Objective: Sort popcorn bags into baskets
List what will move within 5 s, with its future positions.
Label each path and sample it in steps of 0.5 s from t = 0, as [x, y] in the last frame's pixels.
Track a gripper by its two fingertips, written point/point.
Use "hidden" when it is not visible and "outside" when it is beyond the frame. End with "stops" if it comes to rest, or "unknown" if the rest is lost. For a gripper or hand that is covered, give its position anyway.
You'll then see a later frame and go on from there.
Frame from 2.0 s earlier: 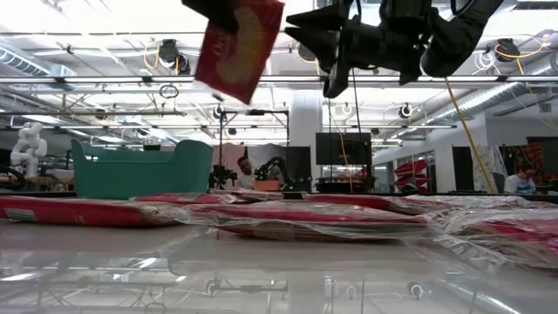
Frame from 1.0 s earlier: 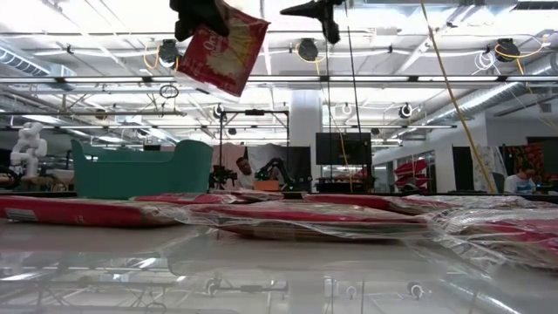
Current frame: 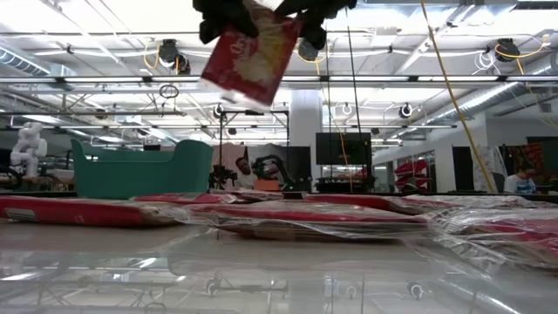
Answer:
red popcorn bag: [251, 57] [256, 64] [255, 43] [240, 5] [234, 0] [220, 24] [190, 80] [165, 130] [150, 147] [146, 155] hidden
robot's left gripper: [256, 37]/[257, 35] [249, 44]/[251, 39] [211, 33]/[220, 18] [198, 6]/outside outside [207, 11]/[207, 9] [164, 82]/[164, 81] [154, 116]/[154, 116] [152, 135]/[153, 133] [145, 142]/[147, 141] [141, 141]/[152, 136]
robot's right gripper: [275, 17]/[276, 35] [272, 37]/[272, 39] [277, 22]/[277, 24] outside outside outside/[267, 3] [276, 42]/[279, 51] [275, 41]/[279, 51] [271, 34]/[274, 45] [266, 27]/[270, 39] [271, 31]/[275, 45]

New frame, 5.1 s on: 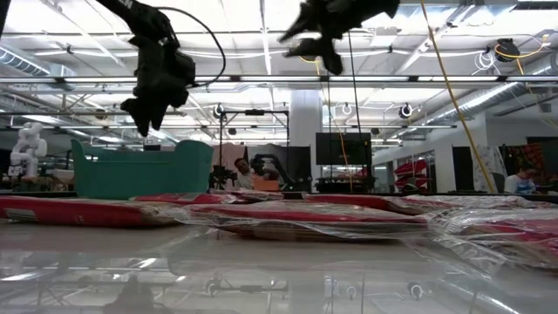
red popcorn bag: [370, 205] [370, 205] [370, 205] [370, 205] [370, 205] [370, 205] [375, 205] [374, 197] [368, 177] [367, 166] [371, 166]
robot's left gripper: [146, 136]/[157, 130] [183, 95]/[189, 87] [201, 83]/[206, 73] [211, 77]/[215, 67] [218, 68]/[222, 56] [220, 59]/[225, 45] [226, 58]/[231, 45] [234, 65]/[240, 54] [247, 73]/[253, 62] [291, 105]/[299, 88] [334, 156]/[347, 138]
robot's right gripper: [283, 41]/[288, 54] [361, 92]/[372, 104] [382, 134]/[403, 154] [329, 124]/[352, 150] [318, 116]/[330, 145] [319, 168]/[316, 187] [326, 204]/[316, 212] [323, 194]/[323, 195] [328, 142]/[328, 142] [342, 124]/[342, 124] [346, 124]/[346, 124]

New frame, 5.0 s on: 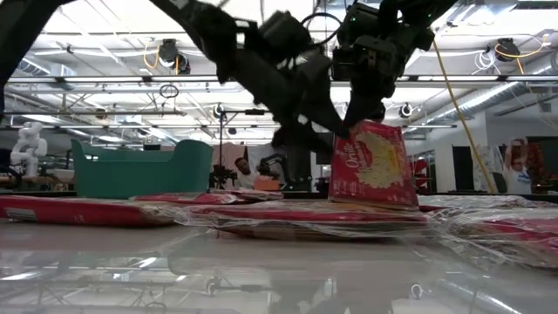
red popcorn bag: [371, 166] [365, 160] [324, 145] [282, 130] [257, 121] [256, 121] [254, 124] [263, 107] [257, 64] [248, 33] [244, 28]
robot's left gripper: [334, 156]/[347, 138] [338, 152]/[339, 151] [287, 102]/[287, 100] [247, 103]/[247, 102] [241, 106]/[240, 105] [241, 106]/[240, 105] [241, 107]/[240, 105] [217, 94]/[219, 87] [200, 39]/[203, 32] [202, 17]/outside [218, 15]/[217, 2]
robot's right gripper: [346, 124]/[346, 124] [344, 114]/[344, 114] [337, 58]/[342, 70] [295, 39]/[301, 58] [289, 58]/[294, 73] [268, 70]/[274, 92] [267, 103]/[269, 109] [277, 96]/[277, 97] [266, 41]/[267, 42] [258, 28]/[258, 29] [254, 19]/[254, 20]

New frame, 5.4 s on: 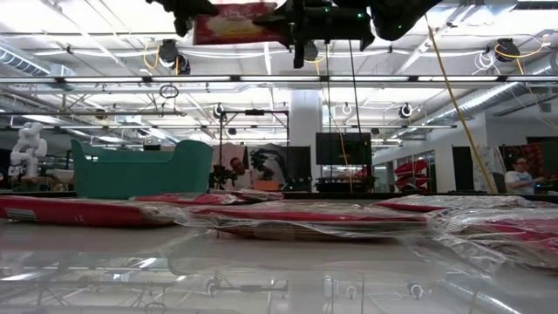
red popcorn bag: [240, 24] [202, 68] [164, 112] hidden hidden hidden hidden hidden hidden hidden hidden
robot's left gripper: [217, 15]/[217, 13] [195, 49]/[195, 48] [153, 95]/[154, 94] [142, 132]/[144, 130] [139, 133]/[149, 129] [163, 79]/[168, 70] [160, 50]/[164, 38] [196, 39]/[200, 23] [219, 41]/[223, 25] [222, 41]/[226, 25] [222, 52]/[225, 40]
robot's right gripper: [255, 20]/[256, 24] [277, 62]/[280, 72] [286, 69]/[288, 79] [287, 70]/[289, 80] [284, 67]/[287, 78] [296, 75]/[302, 87] [304, 77]/[311, 89] [394, 117]/[401, 126] [441, 137]/[448, 148] [478, 167]/[506, 179] [499, 196]/[542, 210]

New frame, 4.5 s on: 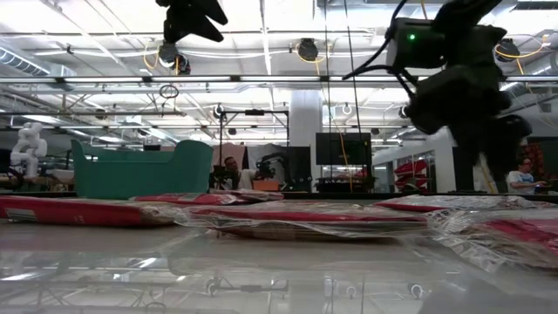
red popcorn bag: [453, 205] [453, 205] [447, 206] [381, 190] [343, 178] [338, 197] [338, 202] [338, 202] [341, 200] [332, 181] [299, 66]
robot's left gripper: [222, 41]/[226, 25] [222, 52]/[225, 40] [222, 52]/[225, 41] [237, 45]/[241, 33] [276, 90]/[279, 81] [286, 107]/[290, 96] [277, 146]/[281, 133] [295, 185]/[294, 182] [295, 214]/[296, 212] [285, 184]/[286, 181] [249, 43]/[251, 36]
robot's right gripper: [478, 167]/[506, 179] [499, 196]/[542, 210] [517, 221]/[543, 231] [423, 188]/[424, 189] [371, 146]/[371, 146] [366, 146]/[366, 146] [369, 161]/[369, 161] [378, 194]/[388, 201] [357, 194]/[376, 211] [337, 172]/[338, 174] [312, 62]/[312, 63]

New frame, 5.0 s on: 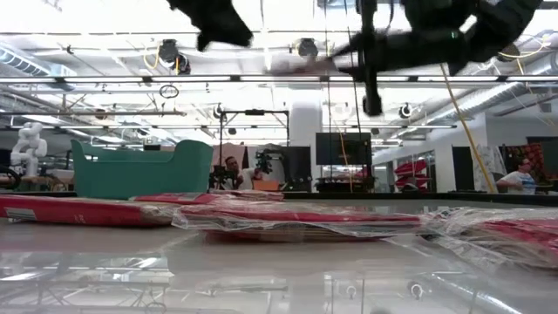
red popcorn bag: [299, 66] [296, 45] [292, 24] [289, 6] [284, 2] [273, 0] [259, 0] [245, 0] [243, 0] [249, 0] [256, 1]
robot's left gripper: [249, 43]/[251, 36] [216, 16]/[219, 7] [227, 13]/outside outside outside outside outside [237, 7]/[237, 5] outside outside [257, 3]/[257, 1]
robot's right gripper: [312, 62]/[312, 63] outside outside outside outside outside [292, 0]/outside outside/[299, 14] outside/[276, 11] outside/[262, 10] [267, 4]/[267, 10]

